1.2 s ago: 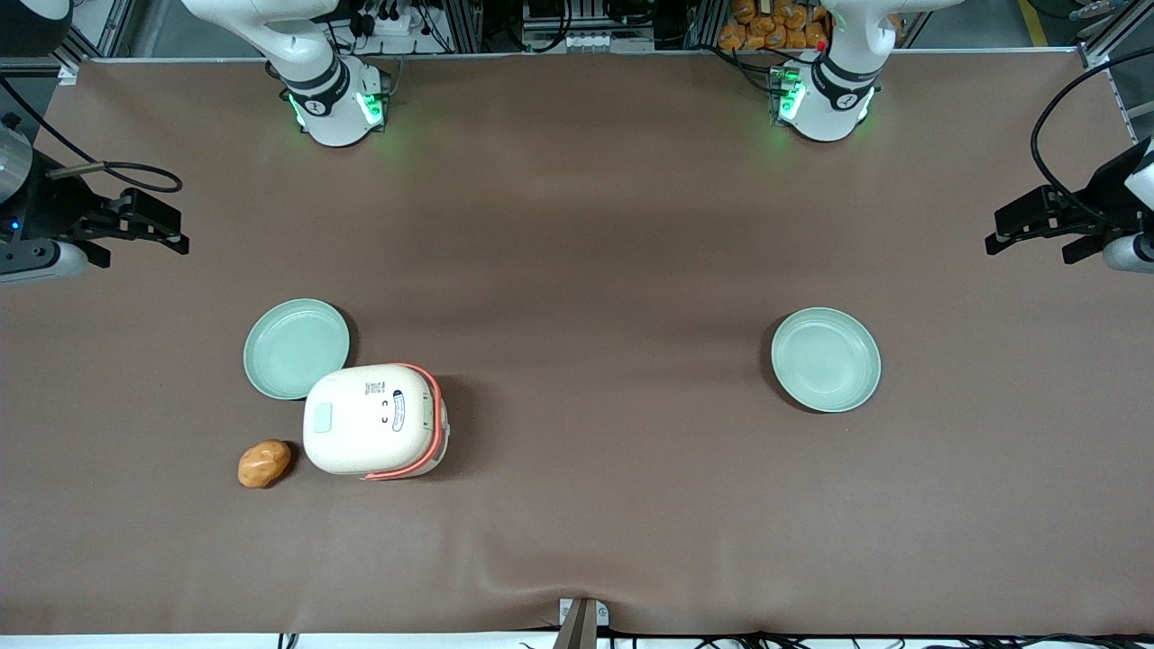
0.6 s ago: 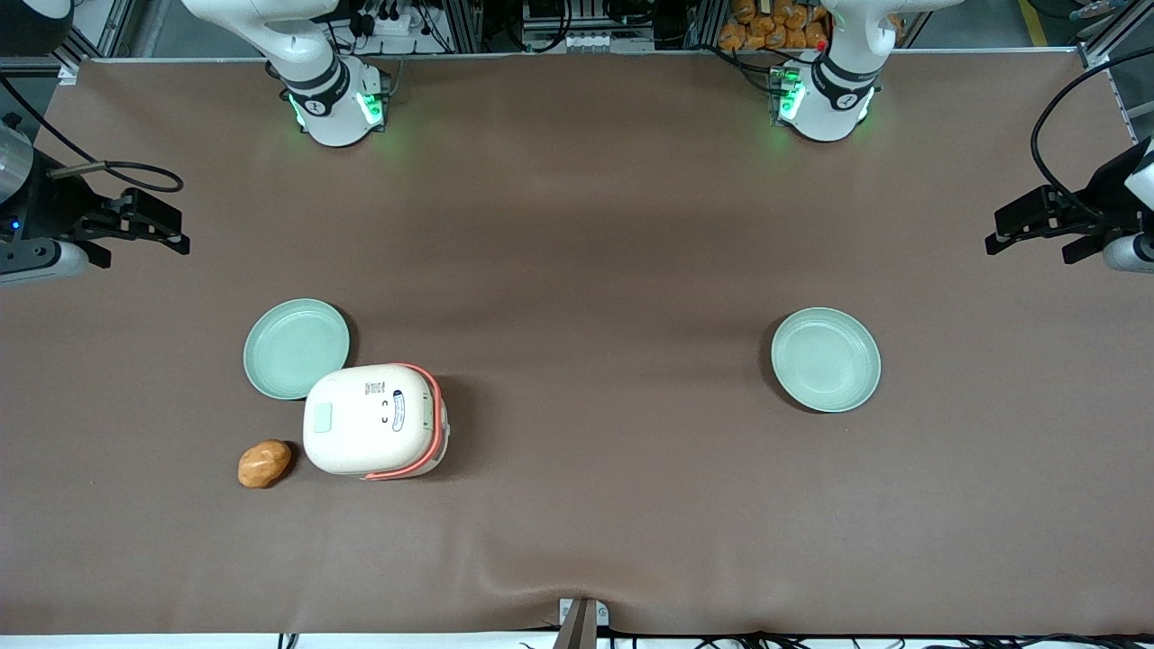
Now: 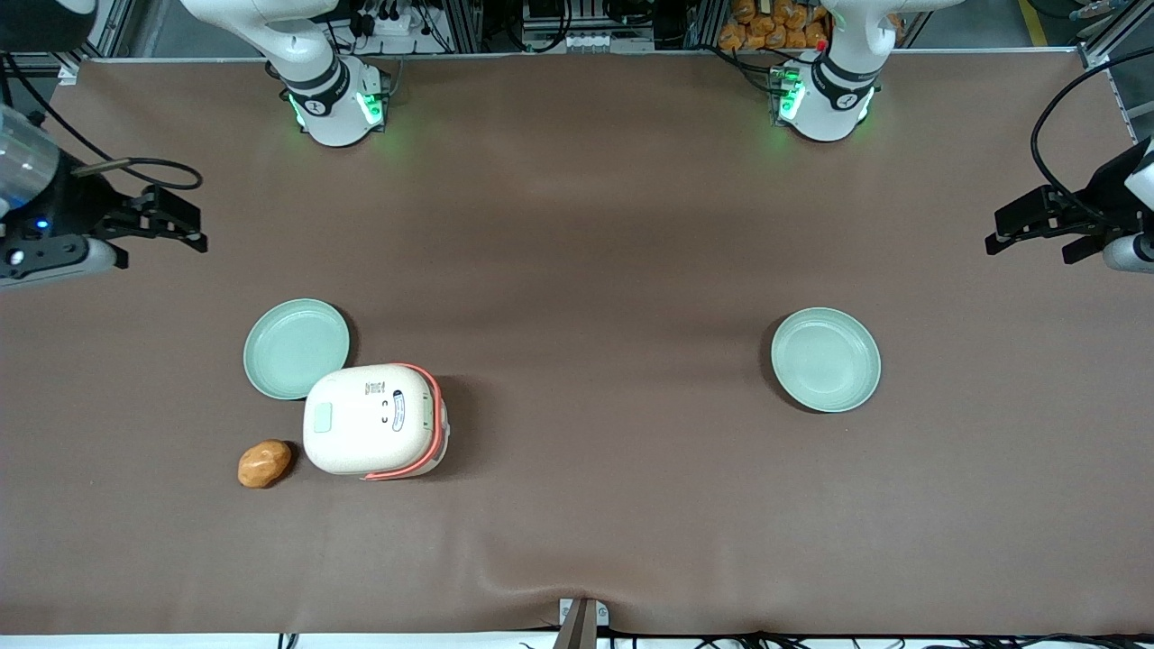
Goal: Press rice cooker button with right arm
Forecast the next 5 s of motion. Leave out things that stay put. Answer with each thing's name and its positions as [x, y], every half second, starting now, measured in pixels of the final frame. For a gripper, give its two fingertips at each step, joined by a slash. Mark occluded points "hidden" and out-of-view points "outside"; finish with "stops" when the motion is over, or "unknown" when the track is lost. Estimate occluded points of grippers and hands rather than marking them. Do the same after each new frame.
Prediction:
gripper: [134, 261]/[206, 245] [163, 292]/[234, 274] [233, 355]/[272, 344] [277, 397]/[278, 397] [291, 415]/[292, 415] [304, 418]/[304, 418] [309, 419]/[310, 419] [316, 418]/[316, 418] stops

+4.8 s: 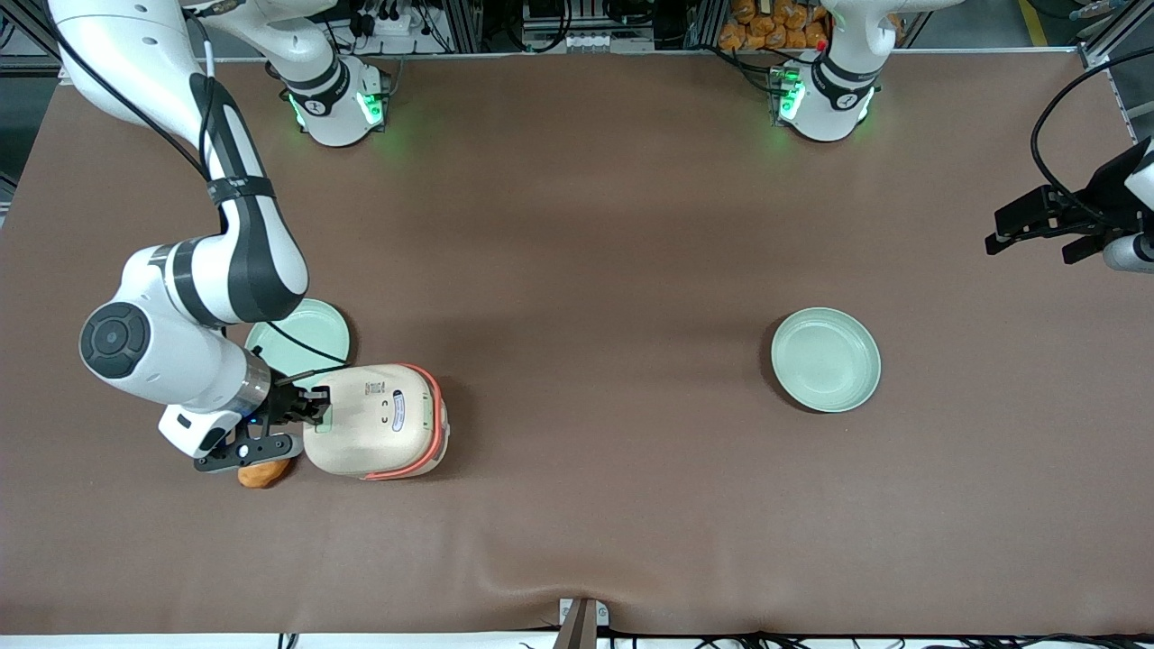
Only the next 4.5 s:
white rice cooker lid: [370, 418] [370, 418] [370, 418] [370, 418] [369, 417] [374, 411] [397, 398] stops
gripper: [319, 418]/[320, 418] [320, 418]/[320, 418] [320, 418]/[320, 418] [320, 418]/[321, 418] [328, 420]/[328, 420] [320, 421]/[322, 420] [278, 407]/[325, 392] [238, 324]/[304, 300] [130, 237]/[200, 220] [62, 206]/[136, 201]

